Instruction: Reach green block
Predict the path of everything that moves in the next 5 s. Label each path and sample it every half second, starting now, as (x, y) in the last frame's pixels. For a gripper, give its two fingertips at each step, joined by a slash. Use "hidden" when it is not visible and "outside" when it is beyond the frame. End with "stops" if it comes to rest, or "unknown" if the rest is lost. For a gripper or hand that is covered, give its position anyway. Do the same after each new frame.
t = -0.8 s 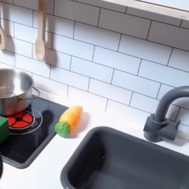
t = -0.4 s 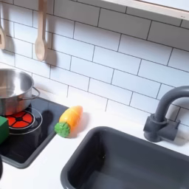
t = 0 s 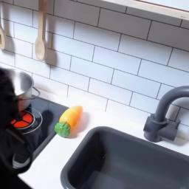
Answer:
gripper: outside outside outside/(7, 162) outside/(7, 136) outside/(2, 119) outside outside/(1, 116) outside outside/(4, 124) outside/(7, 132) outside/(5, 137)

